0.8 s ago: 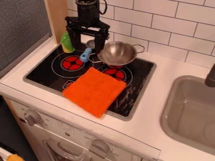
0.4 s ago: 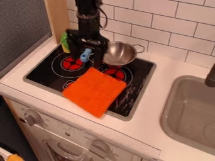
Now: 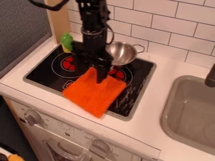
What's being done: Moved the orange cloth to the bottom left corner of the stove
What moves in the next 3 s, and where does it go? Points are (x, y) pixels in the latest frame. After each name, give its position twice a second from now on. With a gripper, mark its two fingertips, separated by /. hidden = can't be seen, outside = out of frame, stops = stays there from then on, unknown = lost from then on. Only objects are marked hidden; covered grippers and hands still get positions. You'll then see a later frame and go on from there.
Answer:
orange cloth: (94, 91) (94, 92) (96, 90) (96, 79) (88, 74) (69, 76) (49, 79)
steel pan with two handles: (117, 54) (117, 54) (117, 54) (119, 51) stops
black robot gripper: (78, 72)/(99, 83) (79, 81)/(98, 92) (83, 80)/(100, 90) (82, 71)/(99, 80) (74, 66)/(91, 74) (55, 68)/(72, 77) (36, 71)/(53, 79)

